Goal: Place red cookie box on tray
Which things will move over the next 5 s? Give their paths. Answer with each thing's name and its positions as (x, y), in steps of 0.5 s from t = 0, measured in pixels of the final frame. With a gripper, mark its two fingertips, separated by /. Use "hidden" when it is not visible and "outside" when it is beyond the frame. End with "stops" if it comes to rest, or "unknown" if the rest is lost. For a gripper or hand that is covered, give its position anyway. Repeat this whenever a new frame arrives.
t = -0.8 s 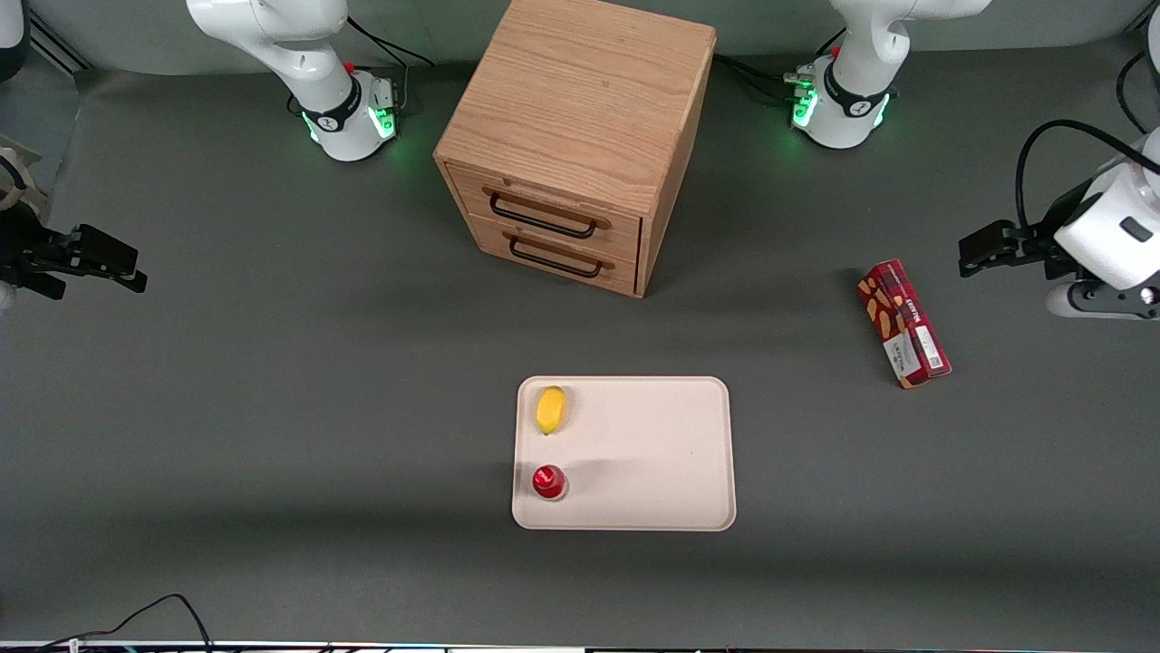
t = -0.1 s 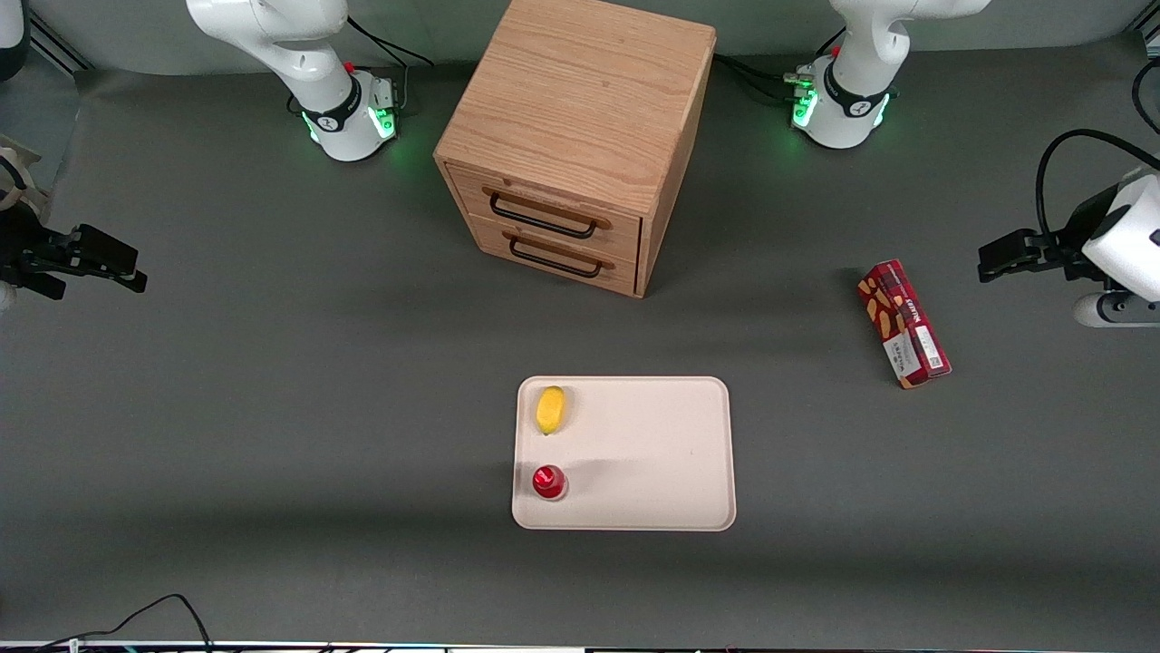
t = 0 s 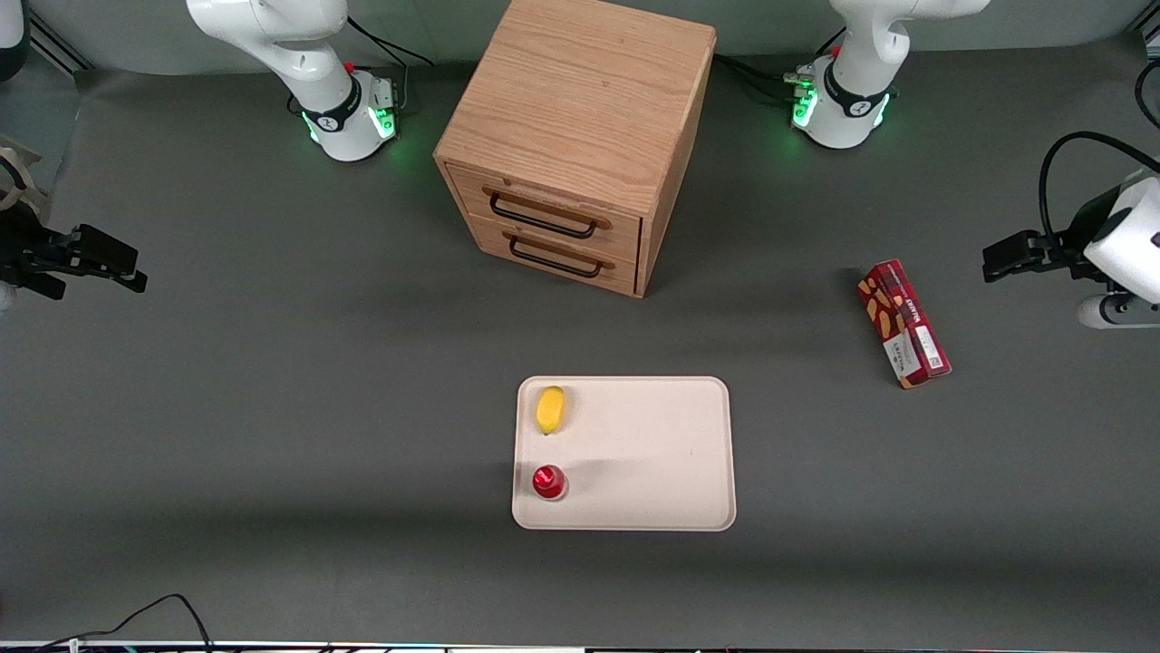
red cookie box: (903, 323) (903, 323) (903, 323) (903, 323) (903, 323) (906, 321) (963, 281) (1007, 231) (885, 248) (743, 331) (679, 409)
gripper: (988, 275)/(1068, 272) (961, 328)/(1024, 317) (910, 349)/(963, 339) (908, 344)/(957, 333) (898, 347)/(943, 336) (904, 344)/(919, 341) (961, 324)/(977, 322) (1032, 249)/(1054, 247) (891, 283)/(910, 278) (717, 363)/(733, 356) (691, 438)/(705, 432)

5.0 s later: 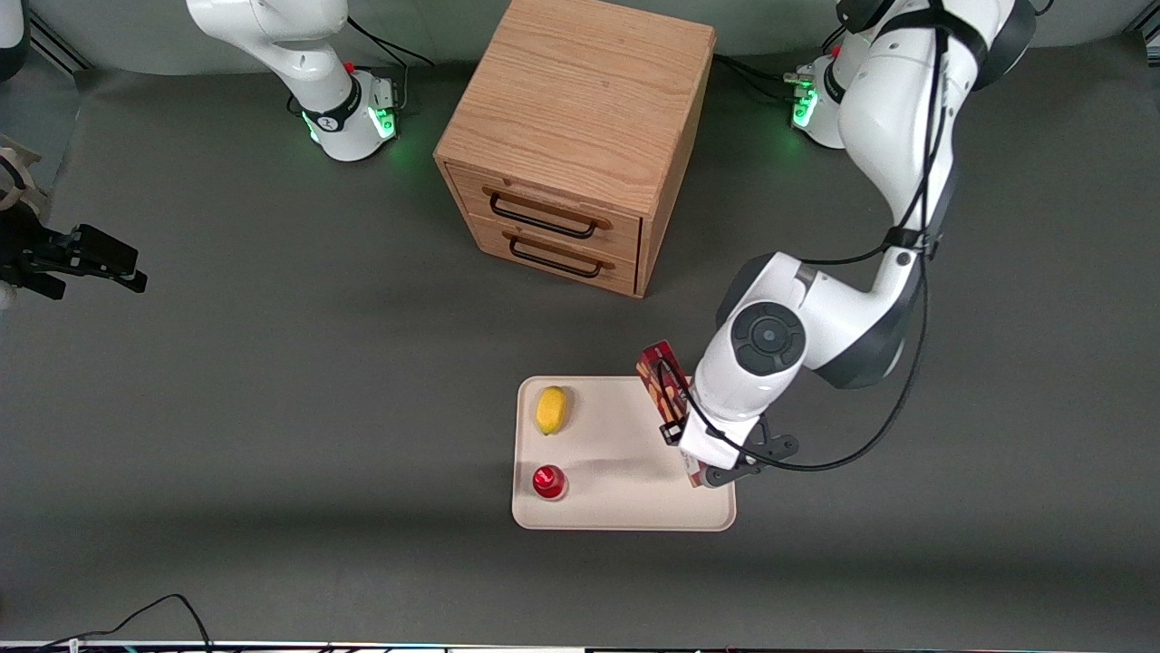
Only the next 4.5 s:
red cookie box: (678, 414) (674, 410) (688, 423) (689, 435) stops
gripper: (689, 438)/(703, 433) (678, 434)/(691, 429) (696, 447)/(709, 443) (697, 457)/(710, 453) (689, 463)/(731, 449) (716, 447)/(771, 427) (857, 376)/(931, 363) (970, 283)/(1050, 272) (1038, 226)/(1120, 220) (1002, 205)/(1081, 196)

